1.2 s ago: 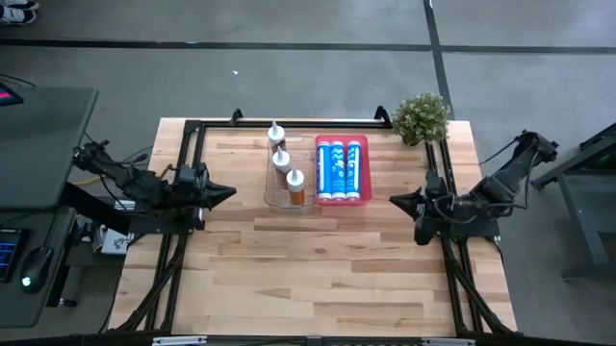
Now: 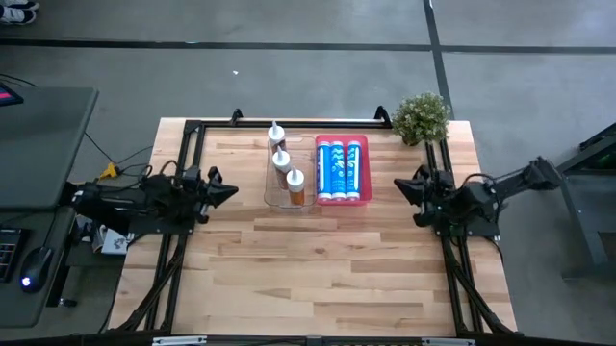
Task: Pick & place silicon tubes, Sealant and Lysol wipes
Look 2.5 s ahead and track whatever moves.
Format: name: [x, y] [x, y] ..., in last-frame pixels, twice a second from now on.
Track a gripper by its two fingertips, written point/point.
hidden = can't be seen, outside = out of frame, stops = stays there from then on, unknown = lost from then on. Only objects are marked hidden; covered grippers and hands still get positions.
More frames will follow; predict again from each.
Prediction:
robot's right gripper: [395, 181]/[395, 181] [380, 191]/[380, 191] [378, 200]/[378, 200] [379, 209]/[379, 209] stops

